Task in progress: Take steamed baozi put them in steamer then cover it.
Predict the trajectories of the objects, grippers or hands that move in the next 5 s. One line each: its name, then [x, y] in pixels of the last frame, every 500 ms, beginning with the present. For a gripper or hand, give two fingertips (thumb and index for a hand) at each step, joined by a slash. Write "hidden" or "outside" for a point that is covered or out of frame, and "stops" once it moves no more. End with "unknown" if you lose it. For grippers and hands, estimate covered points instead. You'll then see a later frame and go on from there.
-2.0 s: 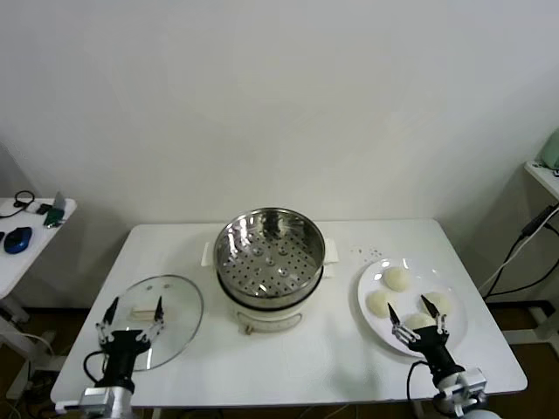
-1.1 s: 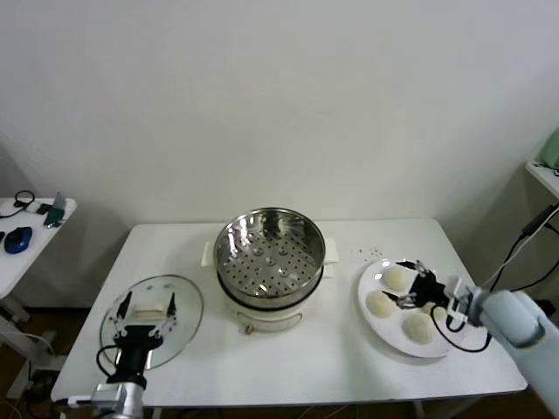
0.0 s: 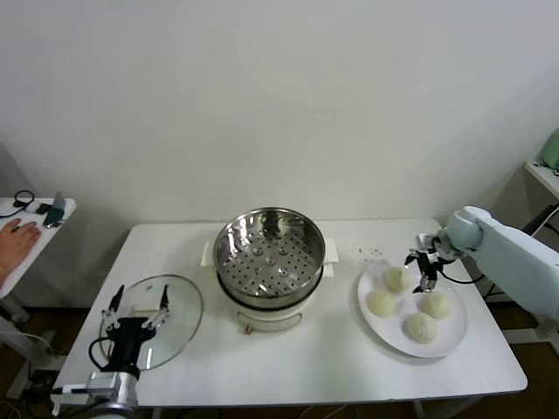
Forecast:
white baozi: [397, 278] [397, 278] [396, 278] [386, 254] [367, 227] [315, 203] [278, 222] [271, 238] stops
robot's left gripper: [122, 287]/[164, 287] [119, 288]/[161, 288] [120, 288]/[161, 288] [118, 289]/[160, 289] [124, 292]/[166, 292] [133, 295]/[173, 296] [135, 296]/[176, 298] [132, 300]/[172, 302] [132, 301]/[172, 303] stops
robot's right gripper: [403, 264]/[410, 292] [394, 264]/[402, 291] [394, 266]/[401, 290] [391, 258]/[399, 280] [358, 204]/[374, 225] [292, 196]/[317, 208] [260, 222]/[286, 225] [255, 236]/[282, 237] [257, 231]/[287, 232] [291, 203]/[320, 220] [366, 238]/[381, 268]

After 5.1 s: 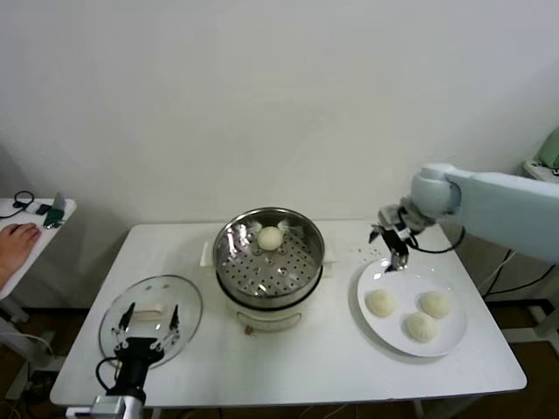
white baozi: [381, 303] [381, 303] [380, 303] [381, 301] [380, 287] [364, 236] [305, 212] [253, 237] [244, 259] stops
robot's left gripper: [134, 304]/[175, 306] [132, 307]/[173, 309] [129, 310]/[170, 311] [127, 309]/[168, 311] [128, 308]/[169, 309] [138, 305]/[179, 308] [147, 298]/[188, 302] stops
robot's right gripper: [372, 250]/[385, 280] [385, 284]/[394, 315] [379, 286]/[386, 315] [376, 291]/[383, 316] [379, 280]/[384, 303] [360, 216]/[364, 240] [294, 200]/[295, 224] [250, 231]/[252, 255] [242, 248]/[245, 272] [245, 244]/[249, 272] [300, 224]/[308, 253]

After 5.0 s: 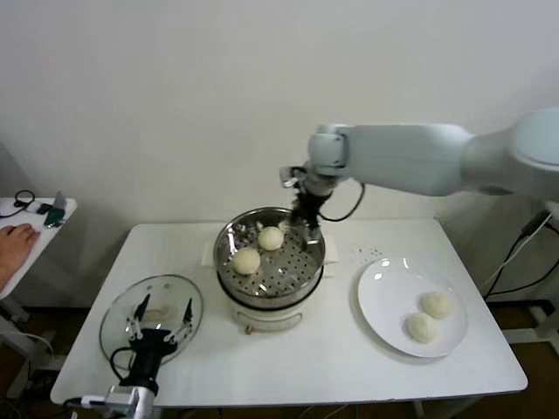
white baozi: [421, 327] [421, 327] [421, 327] [421, 327] [420, 327] [414, 318] [383, 278] [353, 237] [313, 234] [284, 262] [276, 279]
robot's left gripper: [148, 296]/[188, 300] [145, 299]/[186, 302] [143, 302]/[184, 305] [140, 307]/[181, 309] [140, 310]/[181, 312] [139, 311]/[180, 313] [139, 311]/[180, 314] [141, 310]/[182, 313] [142, 305]/[183, 309] stops
robot's right gripper: [300, 224]/[308, 253] [381, 260]/[393, 291] [409, 293]/[423, 325] [412, 309]/[428, 340] [414, 312]/[429, 342] [414, 313]/[428, 340] [399, 286]/[415, 310] [353, 222]/[377, 240] [292, 230]/[321, 236] [267, 267]/[296, 266] [257, 282]/[291, 279]

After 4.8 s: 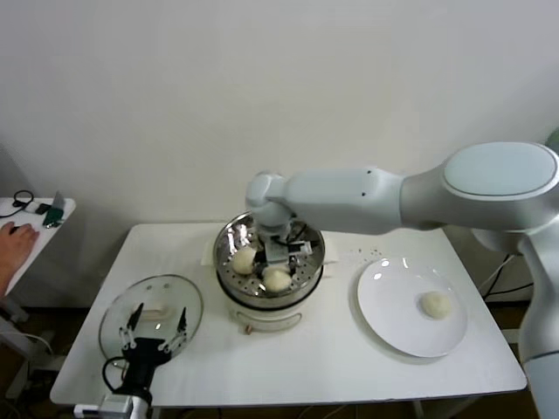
white baozi: [436, 305] [436, 305] [436, 305] [436, 305] [436, 305] [436, 305] [435, 304] [432, 298] [394, 237] [325, 212] [290, 234]
robot's left gripper: [142, 305]/[183, 308] [141, 305]/[182, 308] [140, 304]/[181, 307] [141, 302]/[182, 306] [138, 302]/[180, 305] [140, 301]/[182, 304] [139, 302]/[181, 305] [140, 303]/[181, 306] [150, 299]/[192, 304] [157, 296]/[198, 302] [152, 295]/[192, 301]
robot's right gripper: [261, 281]/[290, 278] [257, 273]/[291, 270] [287, 224]/[318, 239] [368, 240]/[385, 269] [415, 283]/[428, 314] [429, 291]/[440, 320] [429, 289]/[439, 317] [428, 287]/[435, 311] [390, 230]/[395, 253] [324, 204]/[327, 227] [290, 225]/[294, 248]

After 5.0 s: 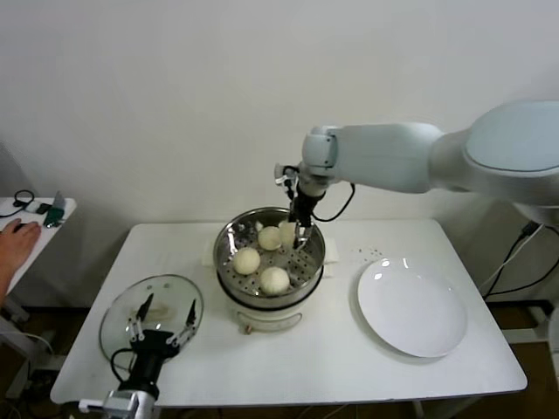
white baozi: [290, 234] [293, 252] [296, 256] stops
human hand: [2, 233]/[20, 219] [2, 231]/[22, 217] [5, 220]/[24, 209] [10, 194]/[24, 184] [19, 196]/[34, 189] outside outside outside outside outside outside
robot's left gripper: [152, 295]/[192, 301] [147, 295]/[188, 300] [147, 295]/[187, 300] [145, 293]/[185, 298] [144, 290]/[186, 296] [144, 284]/[185, 292] [134, 287]/[168, 305] [142, 298]/[155, 321] [142, 293]/[150, 315] [142, 283]/[149, 303] [145, 283]/[149, 296]
robot's right gripper: [290, 225]/[294, 248] [292, 244]/[296, 267] [295, 240]/[300, 267] [301, 223]/[306, 252] [306, 196]/[301, 227] [339, 194]/[320, 220] [402, 215]/[373, 229] [436, 263]/[404, 271] [441, 285]/[409, 292] [444, 294]/[411, 302] [445, 300]/[413, 309]

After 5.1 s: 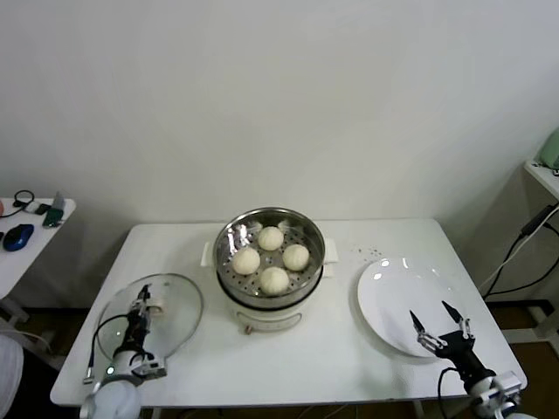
glass lid with cream handle: [149, 319] [139, 313] [122, 295] [128, 270] [192, 255] [241, 247] [257, 249] [269, 251] stops
looped black cable: [20, 203] [20, 203] [20, 203] [20, 203] [19, 203] [15, 193] [8, 201] [3, 207] [3, 207] [4, 207] hidden
robot's left gripper: [146, 285]/[149, 295] [144, 286]/[144, 288] [115, 270]/[116, 272] [117, 238]/[119, 240] [180, 223]/[181, 225] [230, 213]/[231, 216] [258, 215]/[258, 218] [264, 217]/[265, 220] [267, 218]/[267, 220] [265, 220]/[265, 222] [262, 217]/[263, 227]
robot's right gripper: [445, 301]/[412, 309] [447, 301]/[414, 310] [446, 297]/[414, 306] [440, 289]/[408, 298] [440, 281]/[409, 290] [448, 280]/[416, 289] [452, 282]/[420, 291] [457, 284]/[424, 292] stops

